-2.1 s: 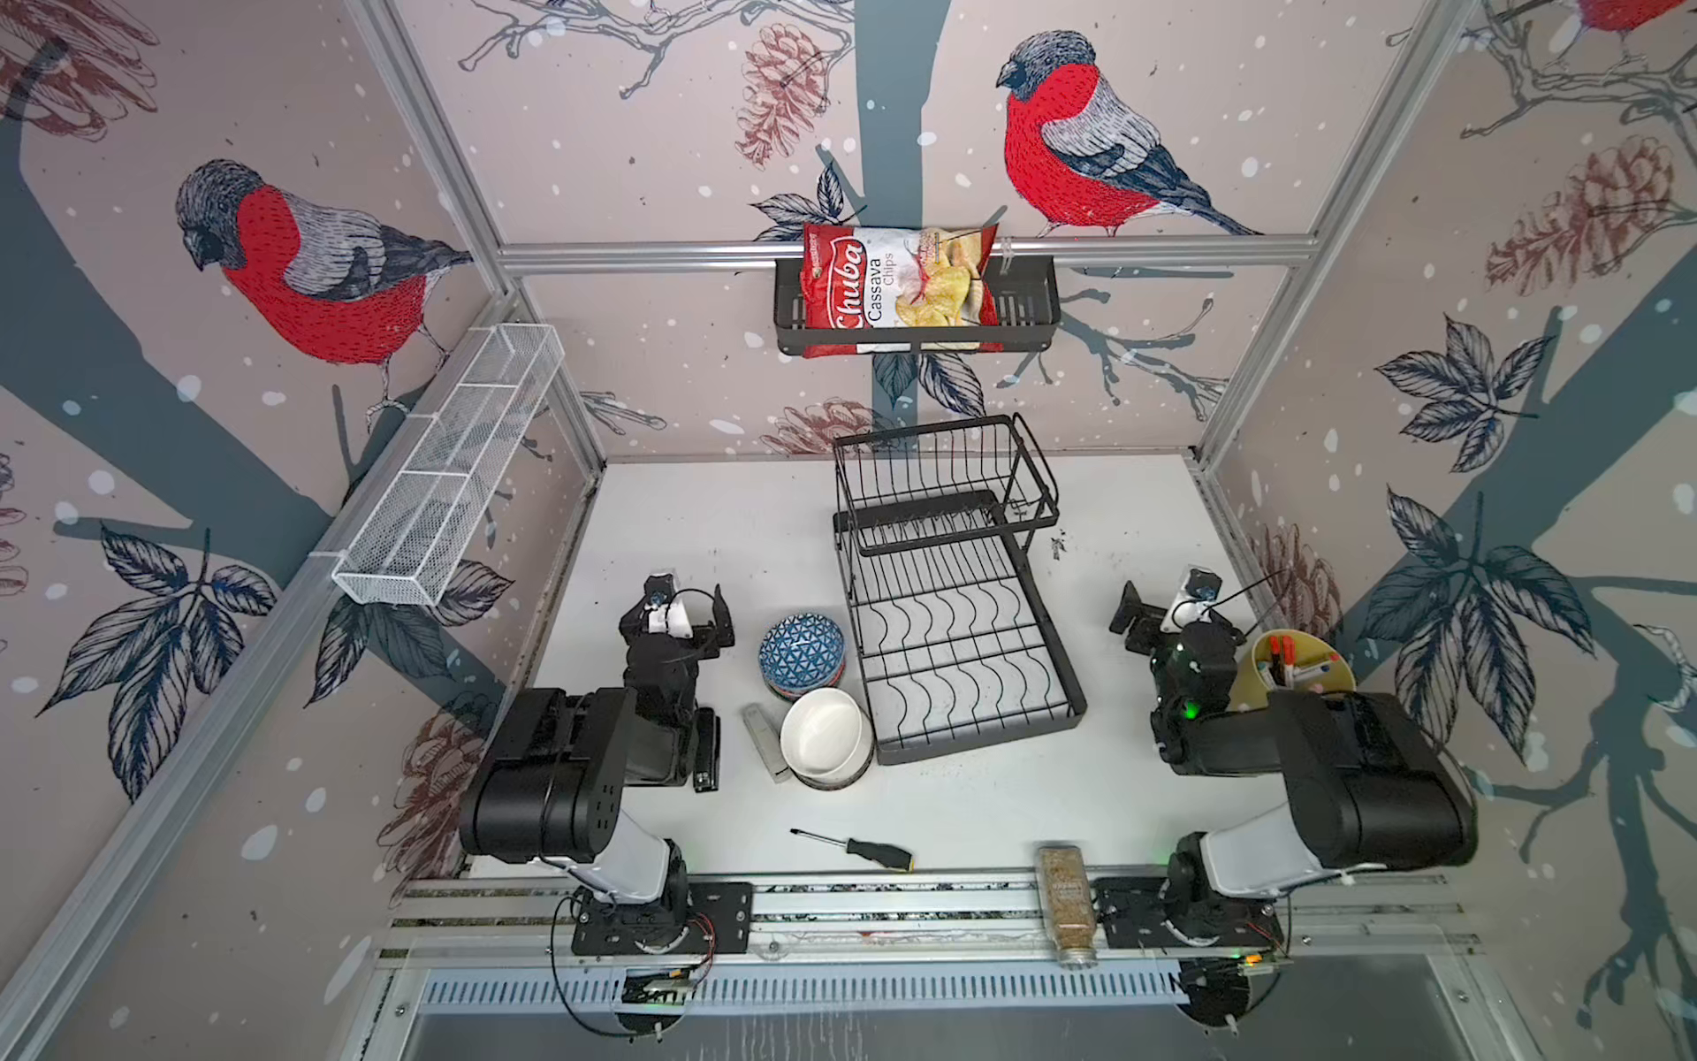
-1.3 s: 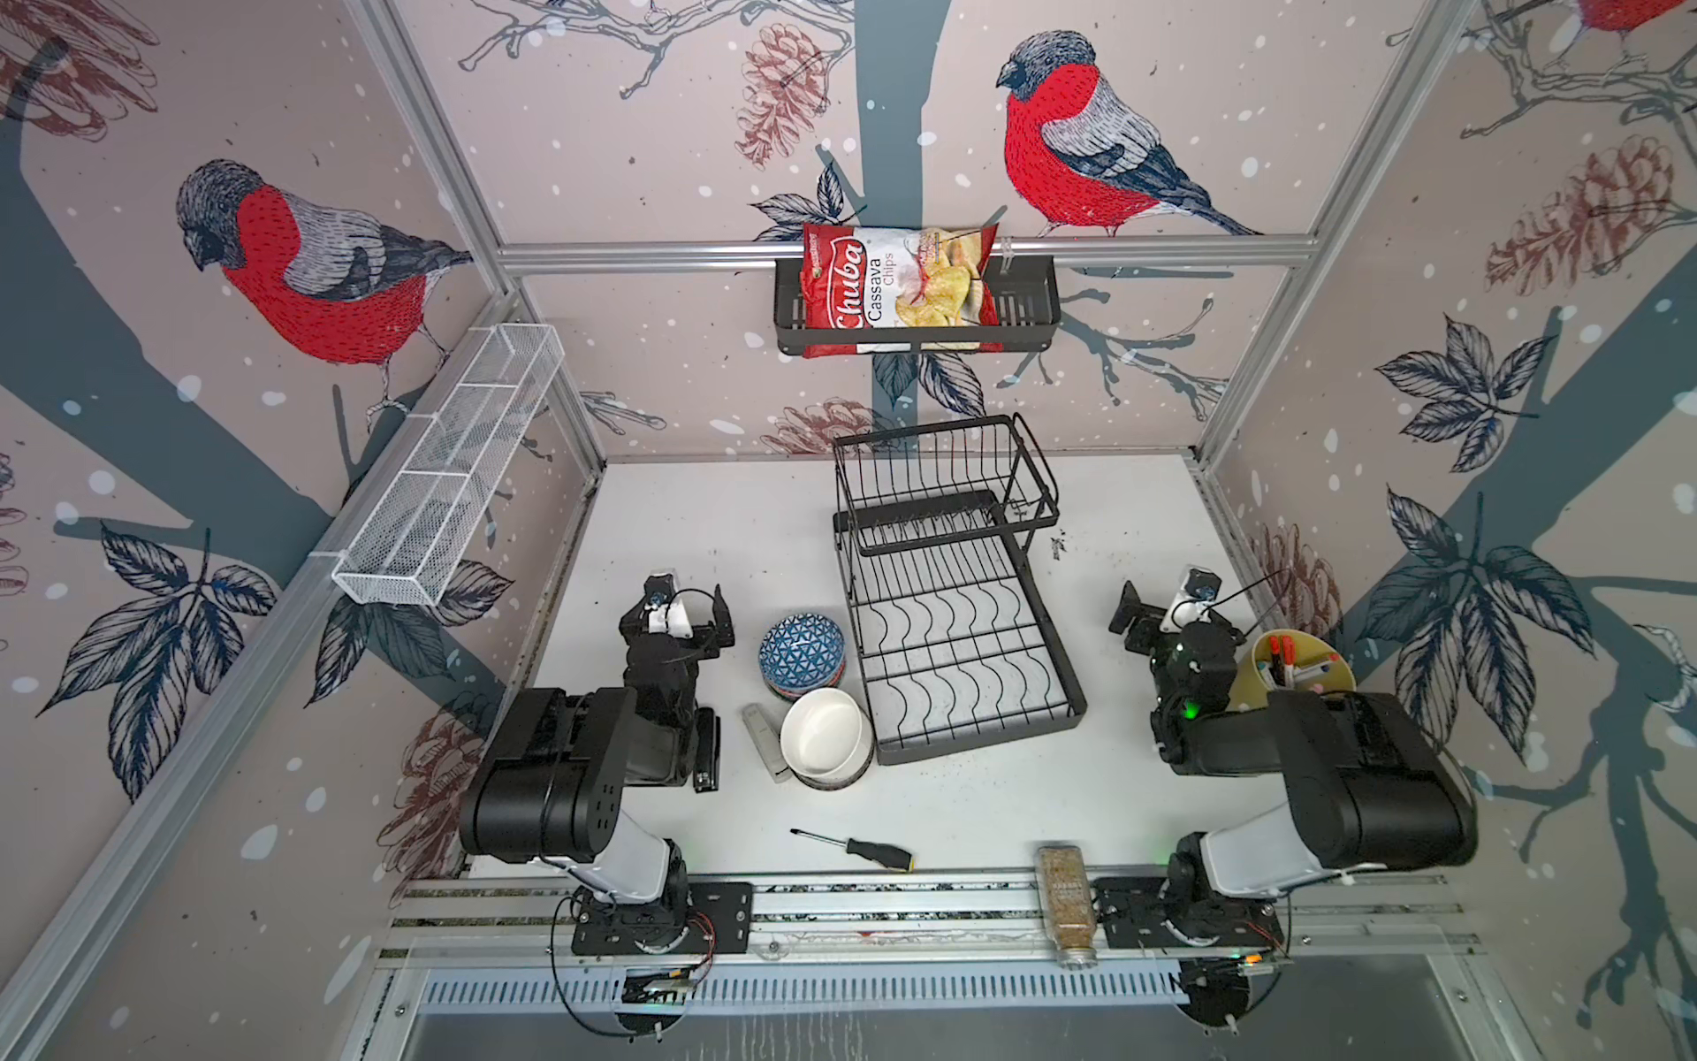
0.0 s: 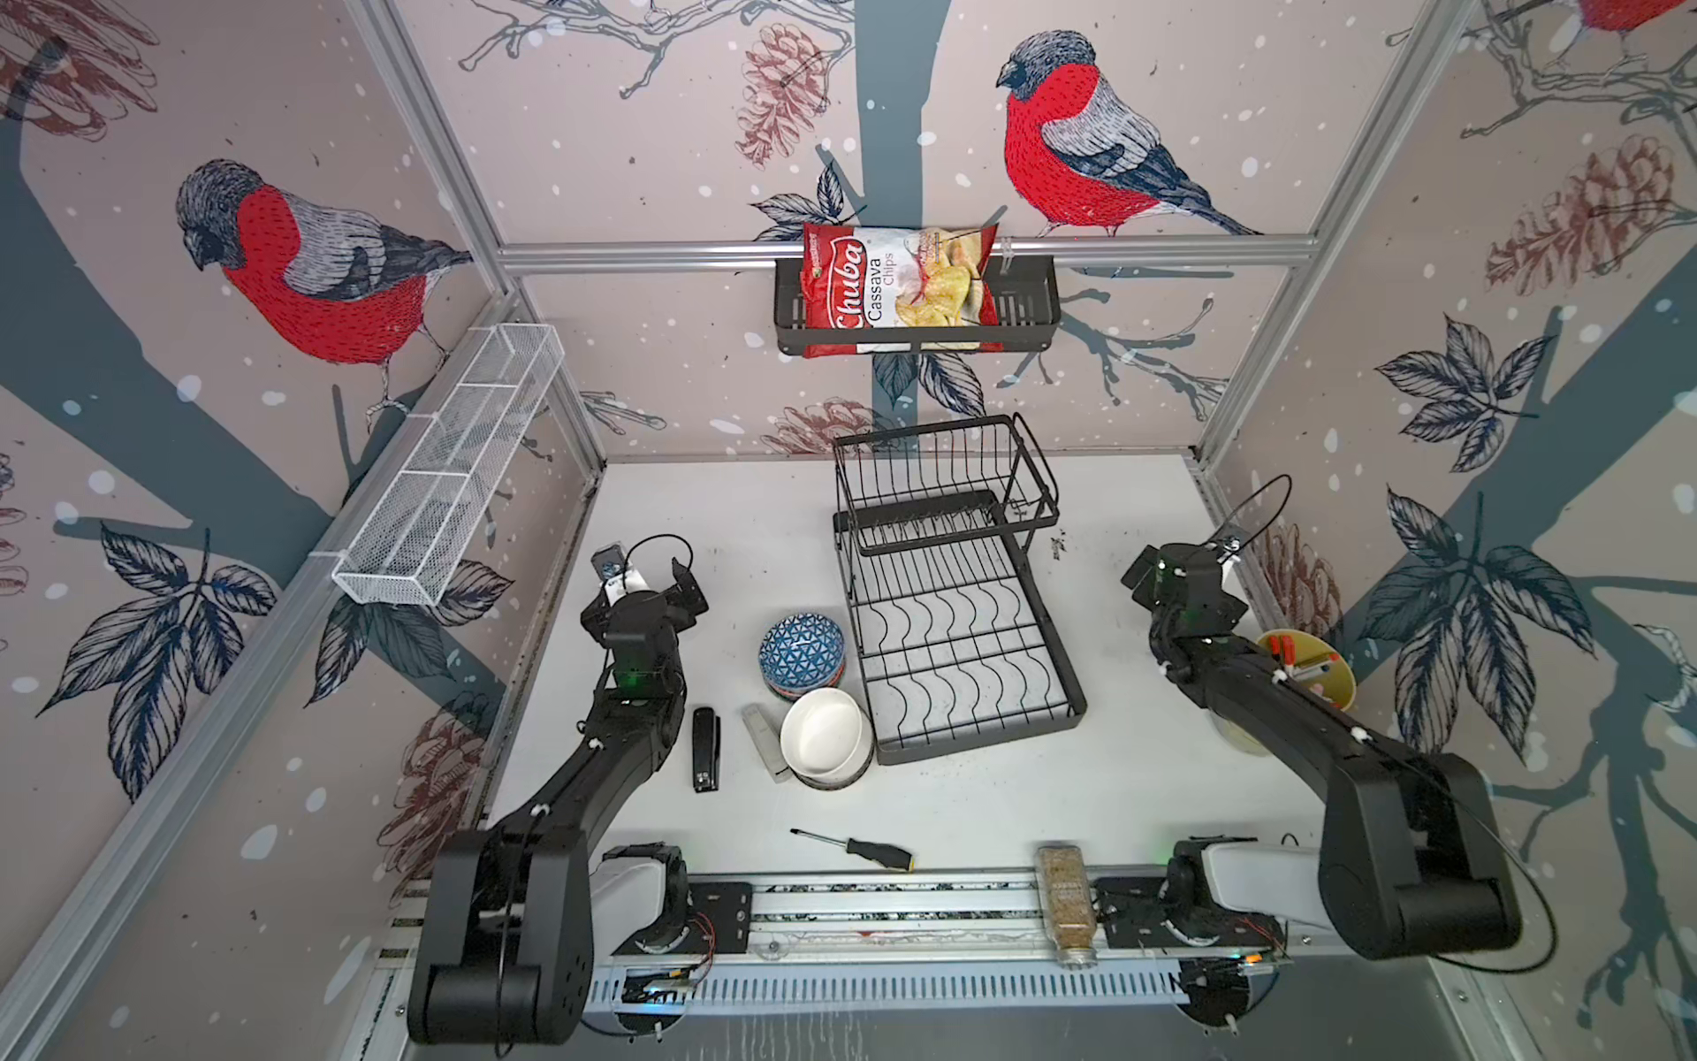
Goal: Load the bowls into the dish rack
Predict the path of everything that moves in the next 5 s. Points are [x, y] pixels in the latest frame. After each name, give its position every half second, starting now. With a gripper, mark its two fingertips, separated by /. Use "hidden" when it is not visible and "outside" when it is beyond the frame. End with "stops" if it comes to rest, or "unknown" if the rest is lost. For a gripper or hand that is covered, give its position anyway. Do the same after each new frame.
robot's left gripper: [610, 590]/[675, 563] [679, 633]/[737, 603] [727, 672]/[782, 647] [757, 706]/[801, 689] [776, 737]/[811, 727] [789, 732]/[809, 726] [790, 727]/[799, 725] stops
robot's right gripper: [1154, 557]/[1216, 594] [1076, 580]/[1141, 607] [1005, 598]/[1075, 608] [974, 619]/[1043, 620] [972, 626]/[1041, 624] [974, 633]/[1042, 631] [975, 638]/[1043, 635] [975, 640]/[1042, 637] [958, 646]/[1023, 642] [923, 664]/[976, 648] [916, 668]/[968, 650]

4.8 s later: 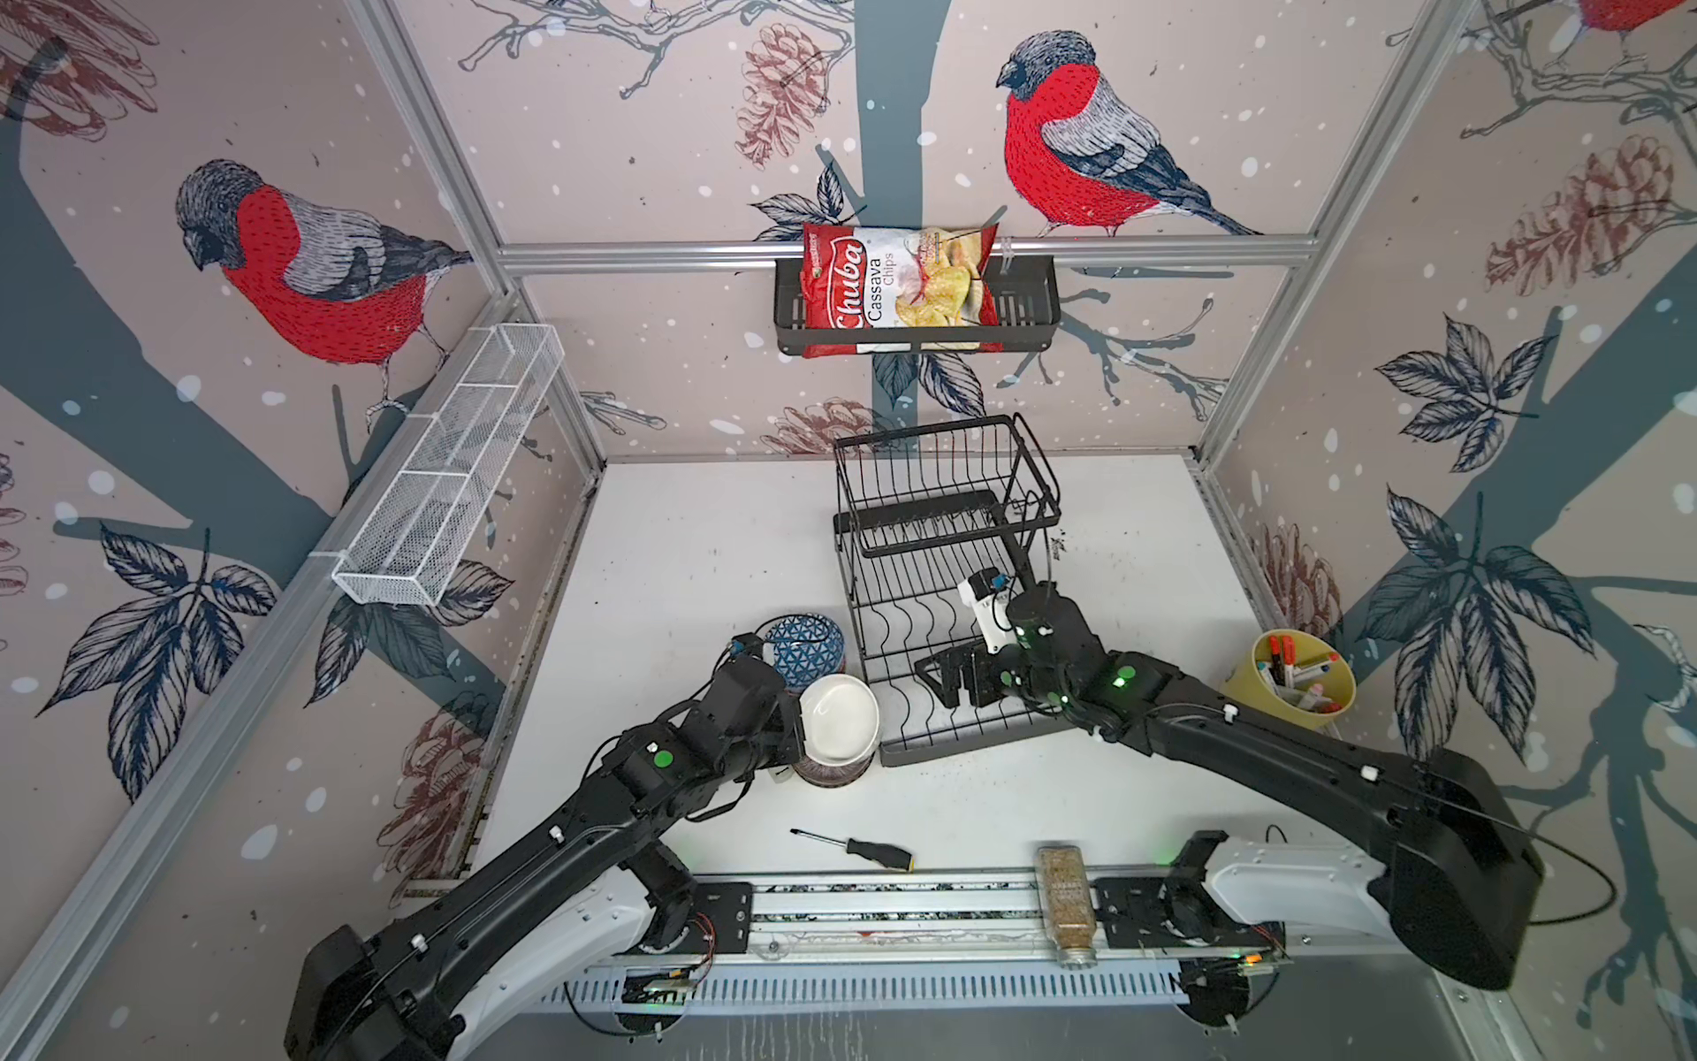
white bowl: [838, 719] [841, 719] [835, 727] [833, 729] [833, 729] [833, 729] [833, 729] [833, 726] [833, 720] [842, 699] [876, 663]
robot's left gripper: [799, 724]/[801, 724] [801, 721]/[803, 721] [794, 729]/[795, 729] [780, 732]/[801, 726] [781, 727]/[800, 722] [784, 729]/[797, 726] [785, 728]/[799, 725] [792, 726]/[797, 725] [791, 721]/[794, 720] [800, 696]/[803, 695] [846, 662]/[849, 662]
robot's right gripper: [916, 668]/[968, 649] [914, 674]/[966, 655] [883, 701]/[932, 673] [872, 707]/[921, 677] [871, 708]/[920, 677] [873, 712]/[922, 681] [875, 714]/[924, 684] [875, 717]/[924, 686] [876, 717]/[924, 687] [886, 700]/[931, 671] [930, 670]/[968, 649]

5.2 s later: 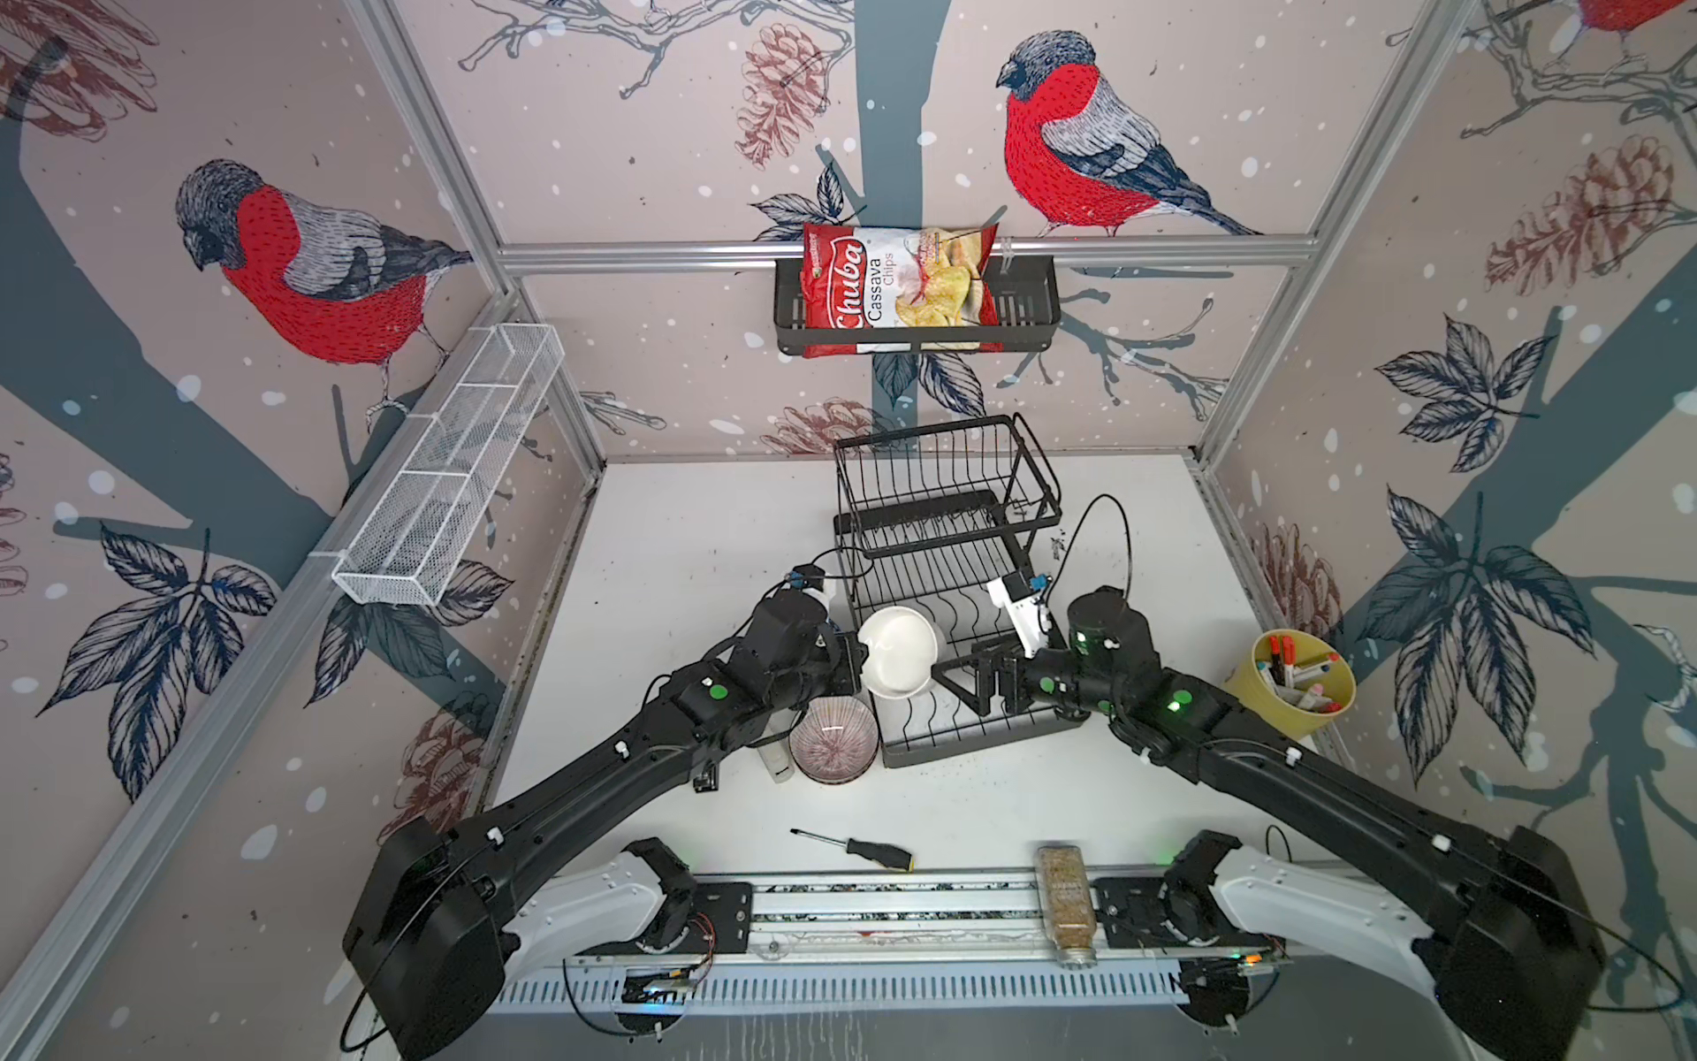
white bowl: [896, 650] [916, 643] [924, 641] [926, 638] [935, 631] [952, 615] [978, 609] [973, 593] [966, 585] stops
robot's left gripper: [865, 651]/[868, 650] [885, 640]/[888, 640] [893, 638]/[896, 638] [896, 638]/[899, 638] [884, 633]/[923, 629] [849, 633]/[903, 629] [805, 649]/[861, 642] [785, 650]/[840, 639] stops
robot's right gripper: [934, 671]/[971, 650] [932, 662]/[964, 646] [934, 653]/[958, 643] [938, 646]/[959, 640] [942, 642]/[965, 636] [949, 625]/[981, 615] [972, 607]/[1007, 594] [966, 597]/[996, 581] [955, 580]/[981, 560] [942, 568]/[966, 547] [922, 574]/[948, 552]

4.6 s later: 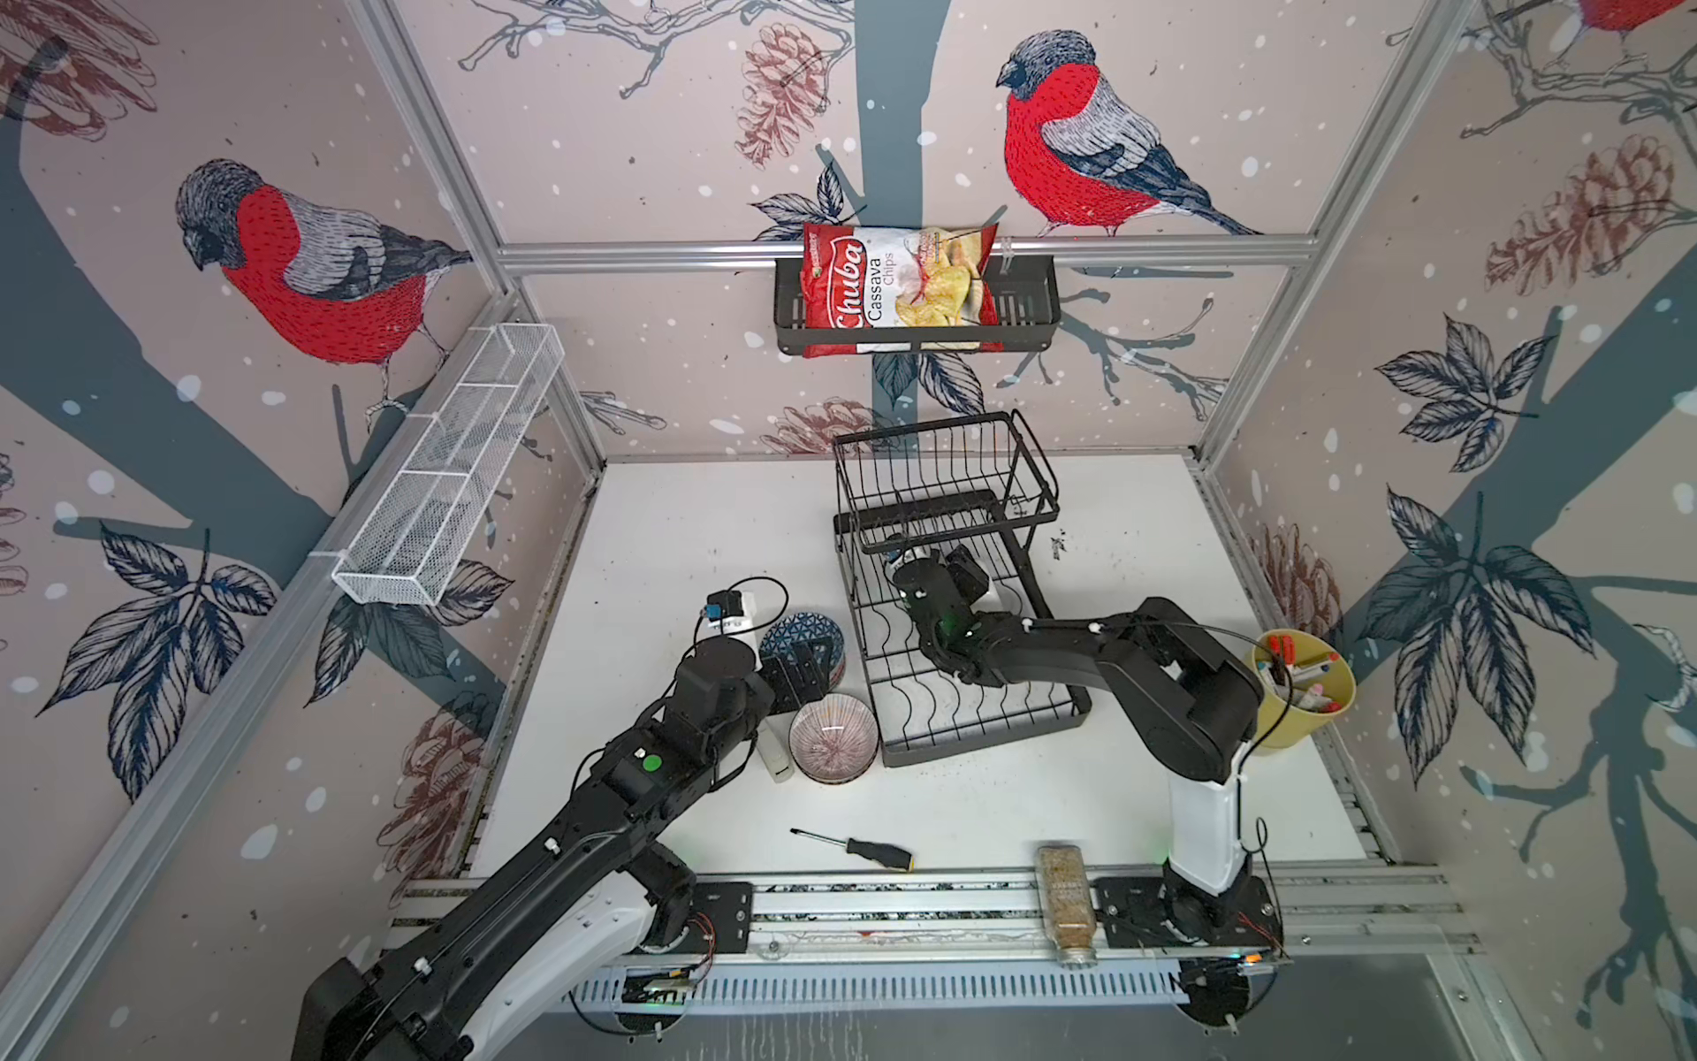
robot's left gripper: [773, 655]/[829, 642] [773, 655]/[830, 642] [773, 655]/[830, 642] [773, 655]/[829, 642] [772, 658]/[828, 645] [770, 660]/[827, 645] [767, 665]/[823, 646] [761, 663]/[818, 643] [749, 661]/[806, 638] [749, 656]/[795, 635] [758, 647]/[786, 636]
robot's right gripper: [940, 569]/[963, 548] [920, 572]/[948, 550] [919, 569]/[955, 544] [925, 586]/[963, 560] [905, 603]/[942, 575] [901, 619]/[940, 592] [917, 633]/[961, 607] [938, 616]/[988, 598] [969, 609]/[1024, 600] [972, 623]/[1026, 615] [971, 638]/[1023, 629]

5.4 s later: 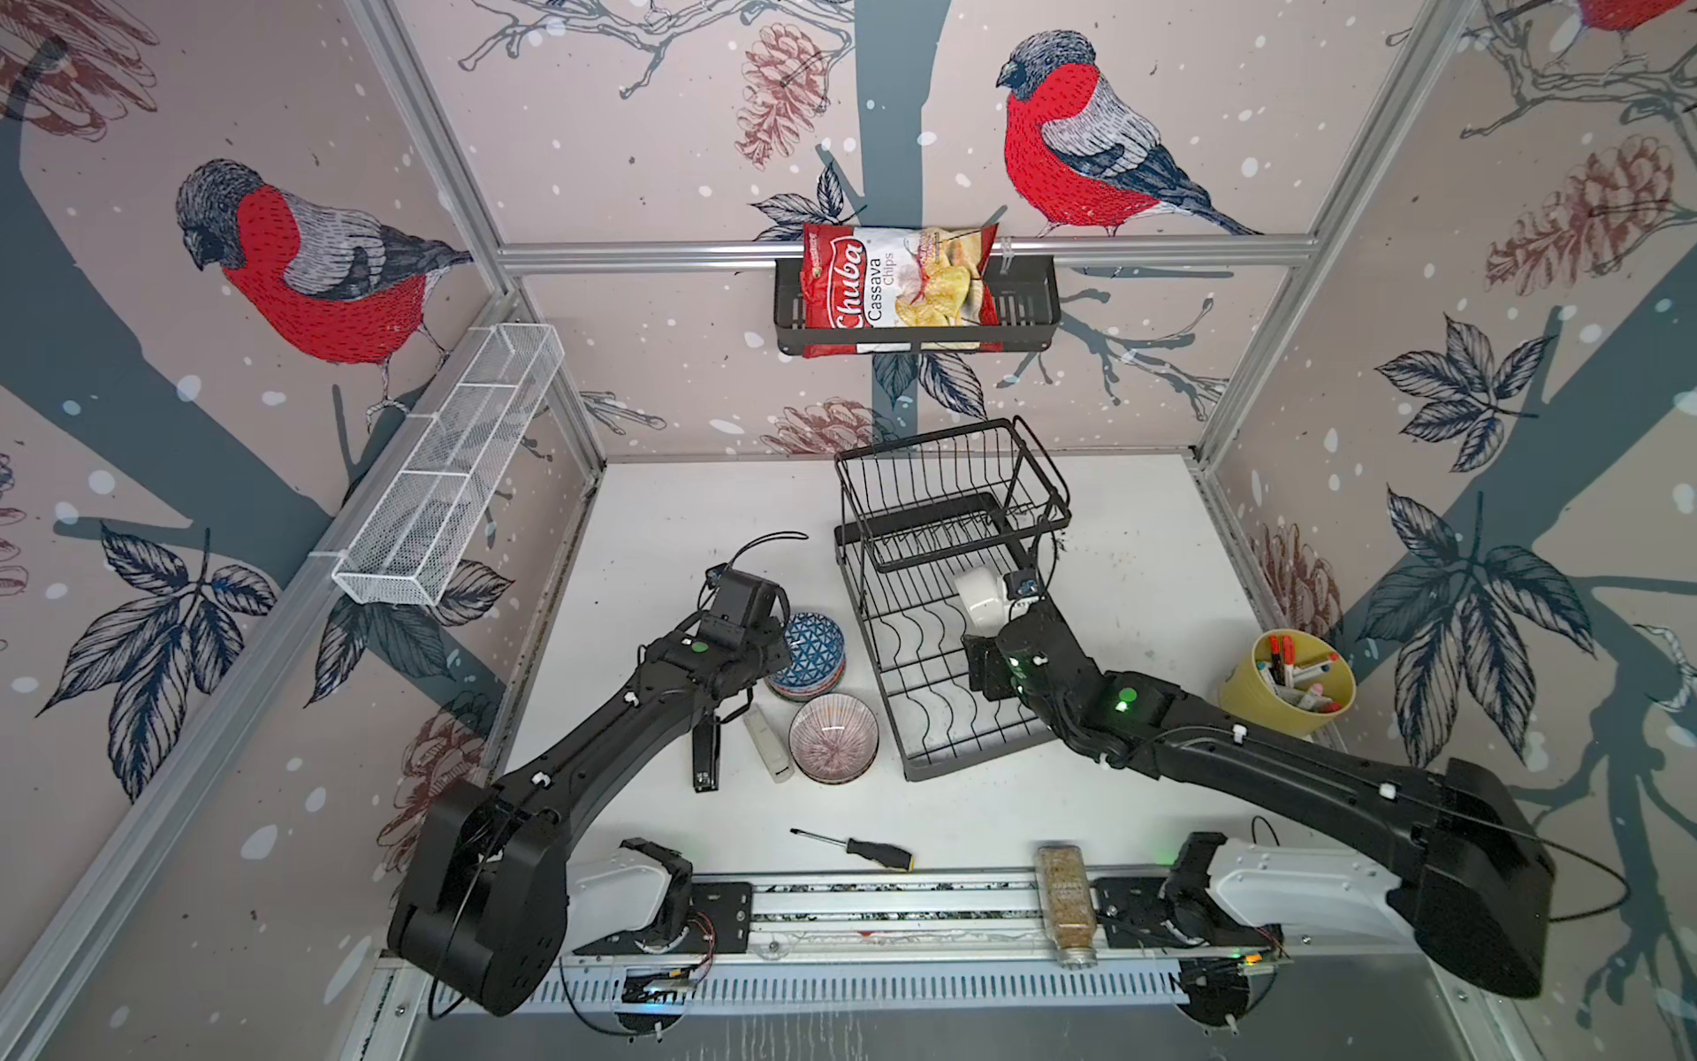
robot's left gripper: [755, 649]/[772, 643] [760, 648]/[766, 646] [759, 642]/[763, 640] [750, 646]/[767, 640] [747, 634]/[771, 626] [755, 602]/[786, 600] [767, 599]/[797, 605] [774, 604]/[801, 611] [777, 610]/[796, 615] [774, 602]/[797, 606] [784, 622]/[809, 624]
robot's right gripper: [965, 641]/[1017, 631] [962, 644]/[1014, 635] [961, 646]/[1012, 636] [953, 647]/[1005, 637] [943, 653]/[993, 641] [941, 654]/[991, 639] [942, 654]/[992, 640] [942, 656]/[993, 642] [944, 657]/[995, 643] [944, 658]/[995, 643] [910, 653]/[959, 638]

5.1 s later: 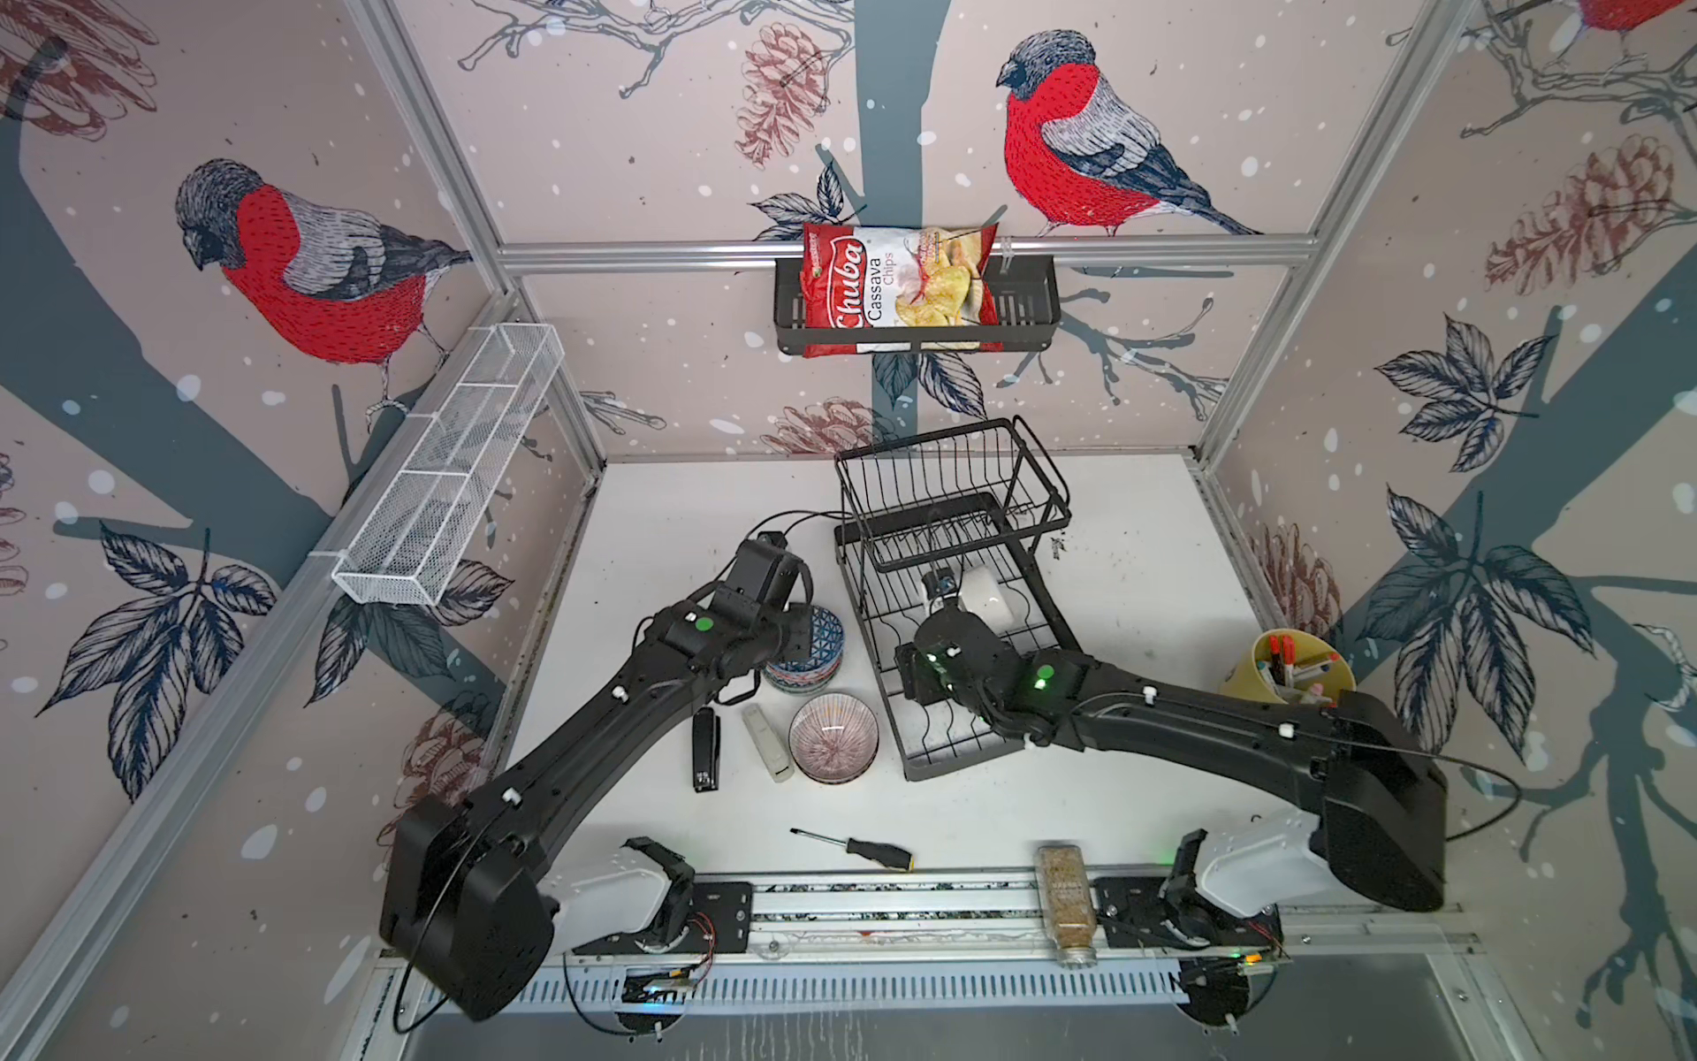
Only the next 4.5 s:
robot's left gripper: [780, 626]/[805, 627] [759, 642]/[789, 638] [755, 655]/[785, 649] [754, 659]/[784, 653] [753, 662]/[783, 656] [753, 663]/[784, 657] [750, 658]/[780, 652] [752, 658]/[776, 653] [764, 654]/[769, 653] [770, 653]/[775, 652]
robot's right gripper: [896, 653]/[945, 638] [841, 651]/[883, 639] [819, 647]/[852, 639] [819, 646]/[841, 641] [829, 640]/[835, 639] stops

